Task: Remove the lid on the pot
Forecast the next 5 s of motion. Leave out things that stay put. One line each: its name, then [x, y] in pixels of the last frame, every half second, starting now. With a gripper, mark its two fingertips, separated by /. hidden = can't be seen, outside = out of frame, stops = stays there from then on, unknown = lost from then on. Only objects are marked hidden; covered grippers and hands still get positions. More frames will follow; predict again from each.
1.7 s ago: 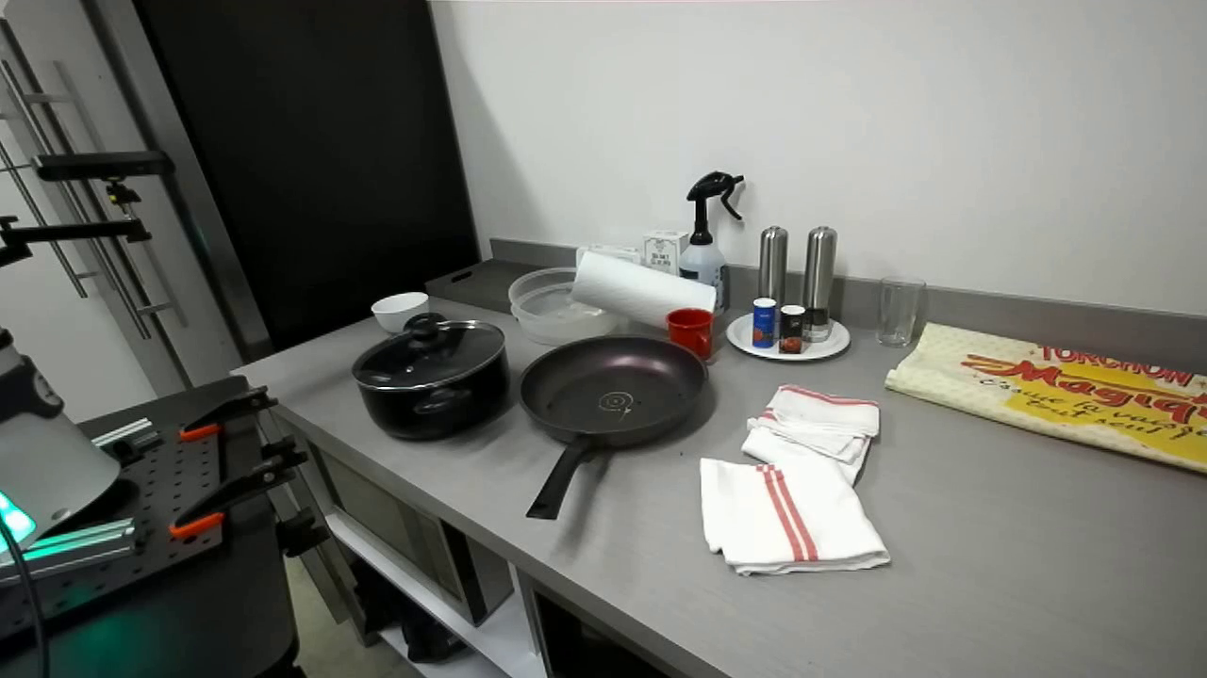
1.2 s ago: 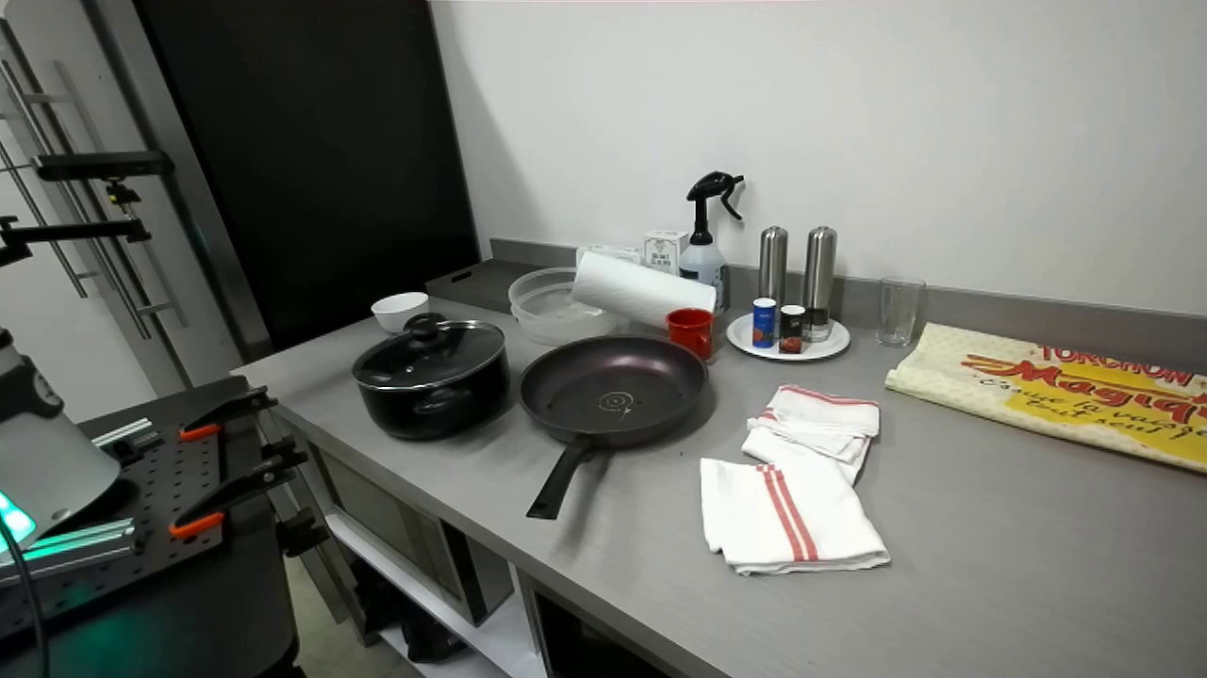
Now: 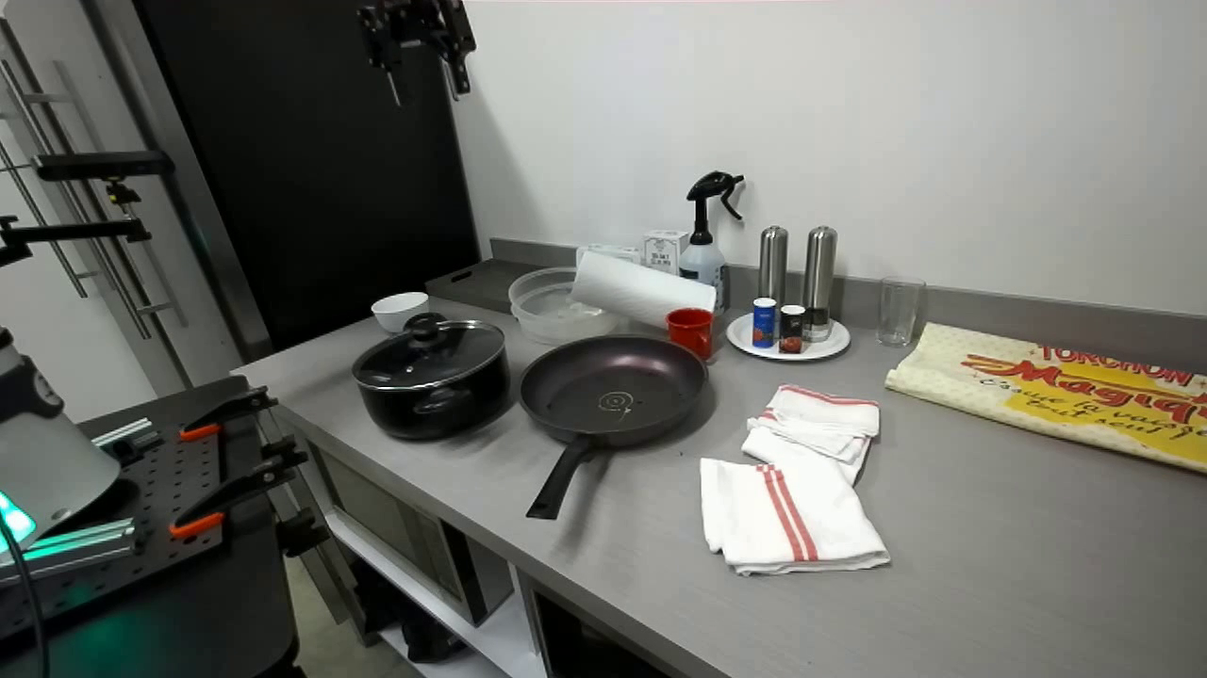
gripper: [465, 99]/[414, 106] [488, 158]/[432, 162] [481, 213]/[423, 213] [478, 259]/[421, 259] [474, 284]/[419, 285] [478, 284]/[423, 284] [475, 293]/[421, 293] [463, 314]/[409, 311] [452, 334]/[397, 330] [448, 339]/[401, 336] [441, 338]/[412, 337]

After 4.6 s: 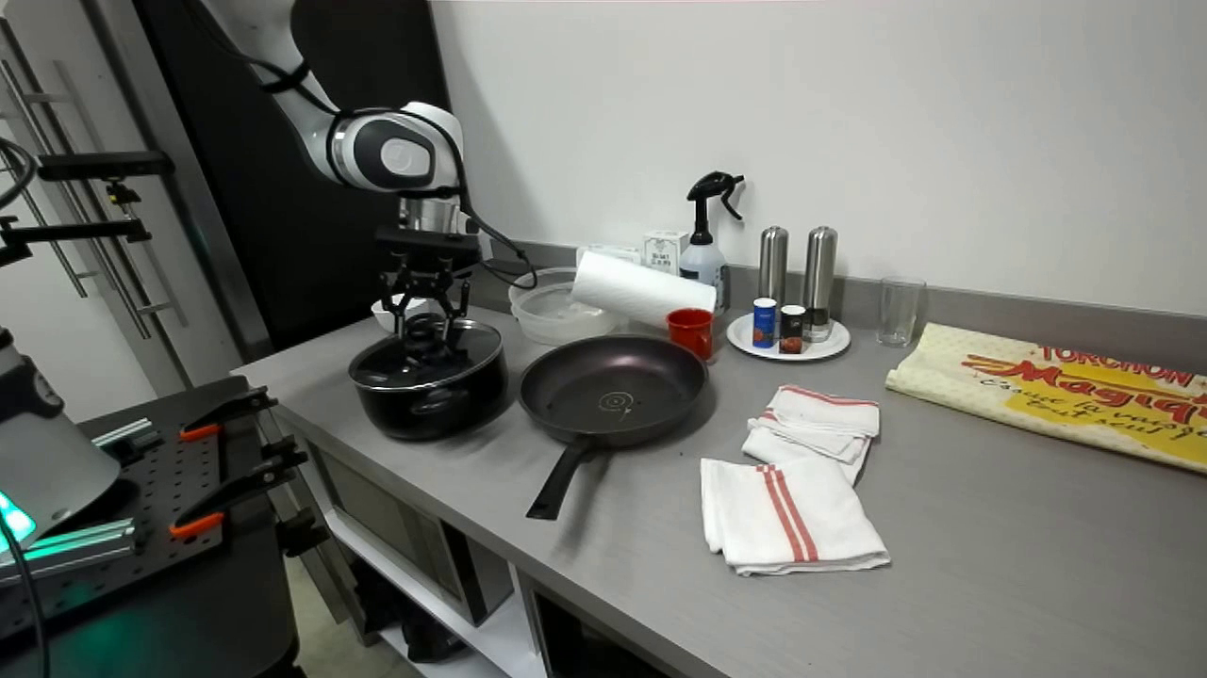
glass pot lid with black knob: [424, 352] [426, 352] [415, 349] [423, 332] [434, 314] [464, 303] [501, 295] [539, 292] [569, 318] [595, 347] [606, 389]
gripper: [446, 339]/[406, 337] [441, 338]/[412, 337] [434, 333]/[404, 331] [417, 309]/[387, 309] [441, 294]/[411, 295] [478, 284]/[449, 285] [505, 266]/[477, 264] [551, 275]/[524, 269] [584, 296]/[558, 286] [605, 328]/[581, 313] [610, 378]/[590, 355]

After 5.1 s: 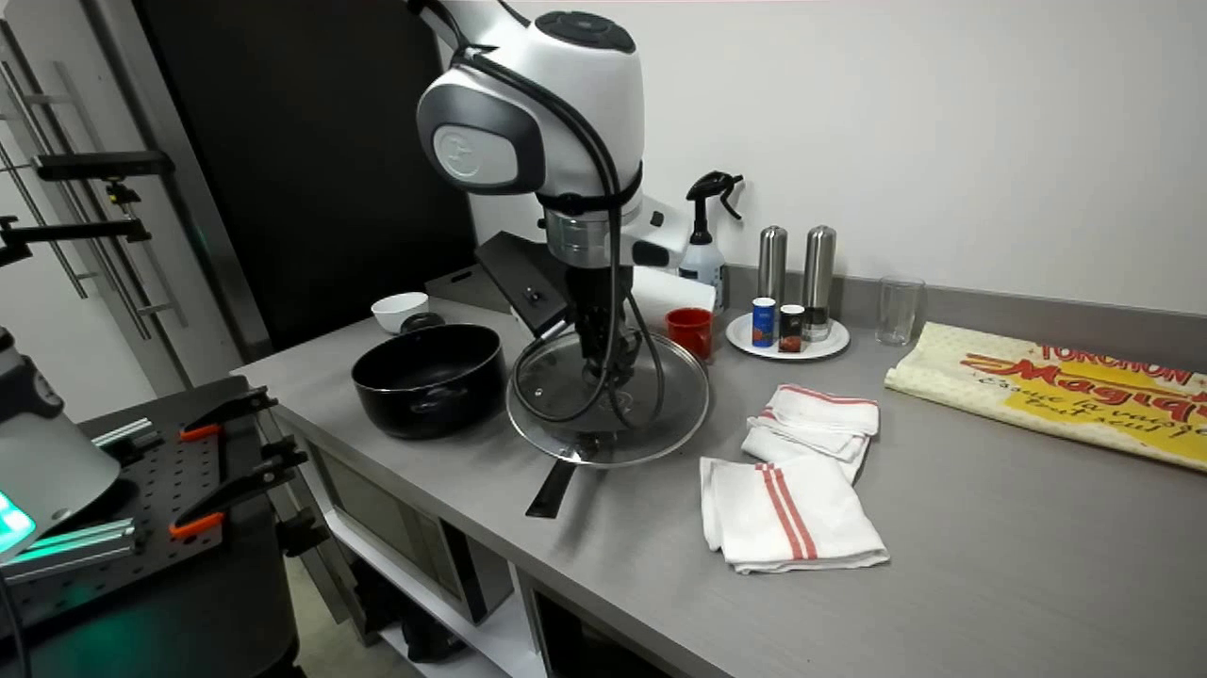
glass pot lid with black knob: [607, 395] [606, 403] [603, 416] [642, 422] [707, 450] [730, 497] [728, 522] [701, 523] stops
gripper: [612, 383]/[591, 359] [609, 396]/[590, 371] [608, 408]/[589, 382] [649, 409]/[630, 381] [702, 434]/[687, 402] [723, 486]/[712, 451] [722, 507]/[709, 474] [696, 507]/[681, 480] [696, 504]/[676, 472] [703, 498]/[672, 450] [695, 458]/[660, 414]

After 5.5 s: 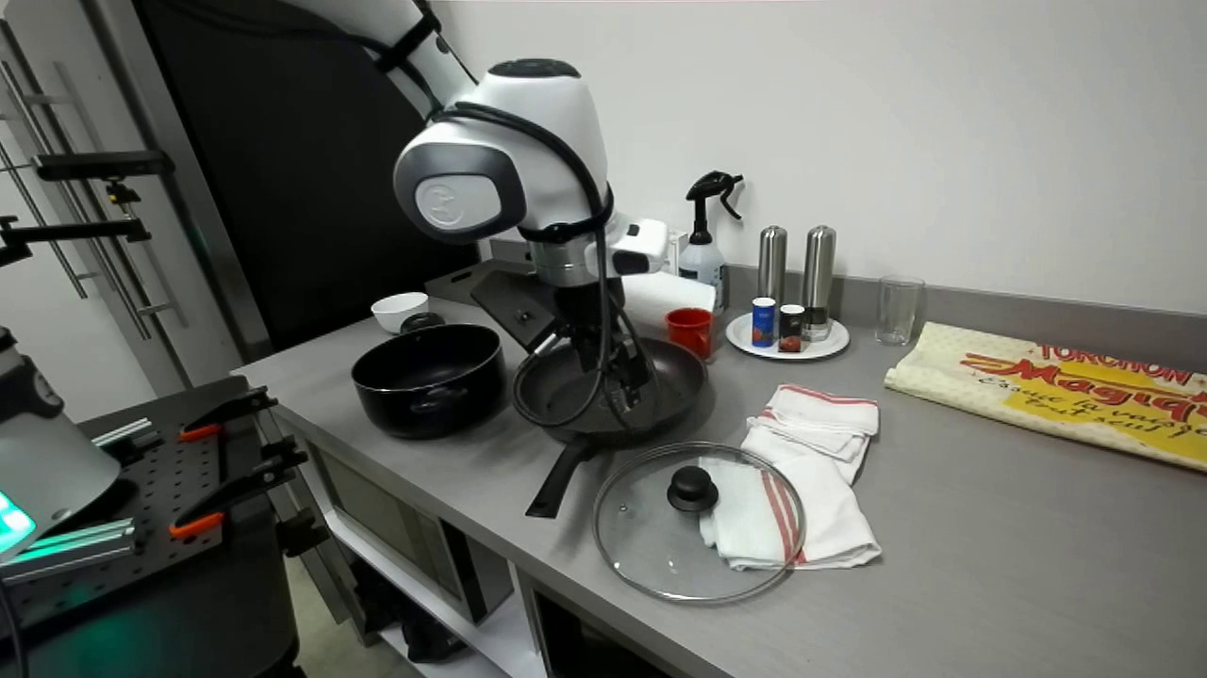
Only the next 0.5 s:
gripper: [635, 407]/[595, 373] [553, 396]/[507, 368]

